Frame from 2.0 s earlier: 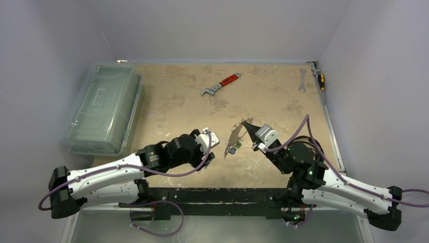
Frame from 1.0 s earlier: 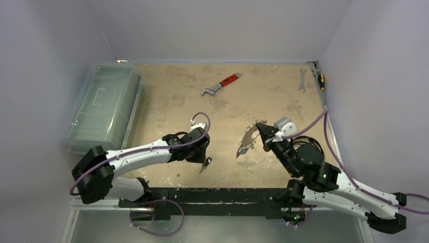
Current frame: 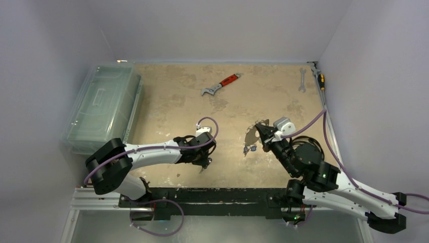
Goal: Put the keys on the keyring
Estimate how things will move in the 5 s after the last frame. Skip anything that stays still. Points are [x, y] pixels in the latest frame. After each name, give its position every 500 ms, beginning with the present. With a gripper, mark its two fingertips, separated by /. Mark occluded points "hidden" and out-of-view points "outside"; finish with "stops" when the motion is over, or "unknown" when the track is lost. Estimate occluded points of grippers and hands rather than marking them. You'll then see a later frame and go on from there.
metal keyring plate with tagged keys: [253, 136] [247, 138] [249, 138] [249, 138] [244, 140] stops
key with black tag: [206, 164] [206, 166] [206, 167] [207, 159] [204, 146] [201, 160] [205, 160] [205, 160] [205, 160] [204, 159] [203, 156]
robot's left gripper: [204, 162]/[206, 162] [202, 162]/[205, 163] [203, 163]/[204, 164] [205, 156]/[206, 157] [200, 137]/[201, 138] [198, 152]/[202, 154] [197, 153]/[202, 156] [199, 156]/[204, 158] [200, 156]/[203, 158] [202, 156]/[203, 157] [203, 151]/[204, 152]
robot's right gripper: [256, 124]/[256, 123] [254, 124]/[254, 124] [254, 124]/[254, 124] [253, 125]/[253, 124] [249, 126]/[249, 126] [246, 128]/[246, 127] stops

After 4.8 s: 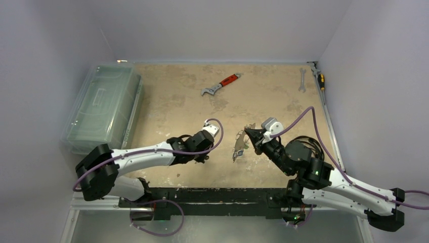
metal keyring plate with tagged keys: [241, 142] [241, 142] [234, 146] [221, 161] [219, 163] [217, 165] [215, 166] stops
key with black tag: [204, 158] [202, 152] [206, 152] [205, 156] [206, 155] [205, 157] [207, 158] [208, 159] [209, 160] [208, 165] [198, 182]
robot's left gripper: [202, 153]/[203, 154] [205, 148]/[206, 149] [209, 149]/[209, 150] [207, 155]/[207, 156] [207, 153]/[207, 155] [208, 156]/[208, 157] [210, 158]/[210, 159] [212, 158]/[212, 160] [213, 160]/[213, 162] stops
robot's right gripper: [245, 129]/[245, 128] [245, 129]/[245, 129] [236, 134]/[236, 134] [223, 149]/[223, 148] [221, 153]/[221, 153] [217, 156]/[217, 156] [215, 158]/[215, 158] stops

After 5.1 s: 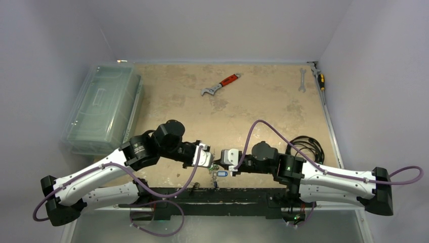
metal keyring plate with tagged keys: [214, 169] [216, 166] [232, 149] [233, 151] [233, 152] [233, 152] [233, 152] [233, 153] [230, 155] [219, 167] [215, 170]
key with black tag: [195, 187] [190, 183] [190, 183] [190, 183] [191, 183] [194, 182] [198, 178] [200, 171] [201, 163] [205, 152] [206, 153]
robot's left gripper: [212, 161]/[212, 163] [203, 150]/[205, 158] [195, 154]/[203, 158] [185, 177]/[192, 179] [192, 182]/[196, 183] [194, 181]/[196, 181] [196, 178]/[197, 179] [200, 169]/[201, 170] [202, 158]/[203, 159] [203, 147]/[203, 148] [206, 148]/[207, 149]
robot's right gripper: [213, 162]/[213, 162] [217, 154]/[217, 154] [233, 139]/[233, 139] [235, 139]/[235, 139] [235, 140]/[235, 140] [235, 140]/[235, 140] [235, 141]/[235, 141] [235, 141]/[235, 141] [231, 145]/[231, 145] [218, 158]/[218, 158] [213, 160]/[213, 160]

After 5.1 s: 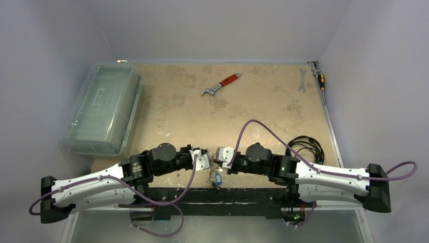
key with black tag: [206, 153] [207, 158] [207, 159] [207, 160] [206, 161] [206, 161] [206, 161] [206, 161] [206, 162] [207, 163] [210, 163]
robot's left gripper: [207, 150]/[208, 151] [210, 155]/[210, 156] [209, 157]/[210, 159] [209, 158]/[209, 159] [209, 159]/[209, 160] [209, 160]/[209, 161] [209, 160]/[209, 161] [209, 161]/[209, 162] [209, 161]/[209, 162] [207, 154]/[208, 165] [205, 147]/[207, 161]

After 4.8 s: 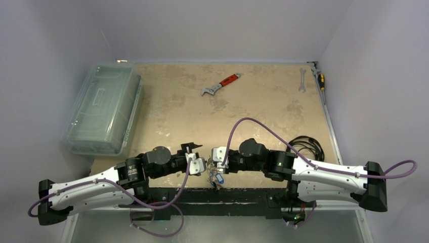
metal keyring plate with tagged keys: [212, 170] [215, 167] [217, 162] [216, 158] [216, 158] [216, 162] [215, 158] [219, 159] [219, 159] [217, 158] [217, 162]
key with black tag: [208, 164] [212, 160] [214, 154] [214, 152] [214, 151] [216, 145] [214, 151] [214, 150] [215, 151] stops
robot's left gripper: [203, 146]/[207, 161] [209, 145]/[211, 158] [214, 147]/[215, 156] [216, 148]/[217, 154] [216, 145]/[217, 153] [212, 142]/[213, 147] [211, 144]/[213, 155] [214, 146]/[215, 154] stops
robot's right gripper: [214, 161]/[214, 161] [214, 158]/[214, 158] [217, 150]/[217, 150] [217, 150]/[217, 150] [217, 150]/[217, 150] [217, 152]/[217, 152] [217, 150]/[217, 150] [216, 151]/[216, 151] stops

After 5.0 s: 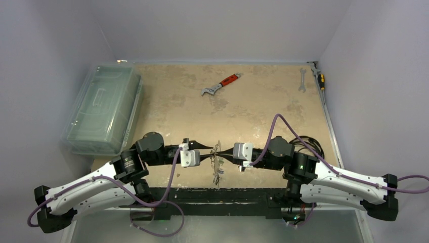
key with black tag: [212, 154] [210, 156] [213, 153] [212, 153] [212, 153] [212, 154] [213, 154] [214, 153] [215, 150] [222, 149] [225, 149]
robot's left gripper: [214, 148]/[214, 153] [206, 142]/[207, 152] [213, 147]/[214, 155] [214, 147]/[214, 154] [215, 150]/[216, 154] [215, 156]/[215, 157] [214, 154]/[214, 156] [214, 155]/[214, 156] [210, 141]/[211, 152] [218, 134]/[219, 148] [224, 140]/[225, 153]
robot's right gripper: [215, 154]/[215, 154] [216, 153]/[216, 153] [215, 153]/[215, 153] [215, 153]/[215, 153] [216, 153]/[216, 153] [215, 156]/[215, 156] [214, 159]/[214, 154] [214, 156]/[214, 156] [218, 149]/[218, 149] [225, 145]/[225, 145] [226, 145]/[226, 145]

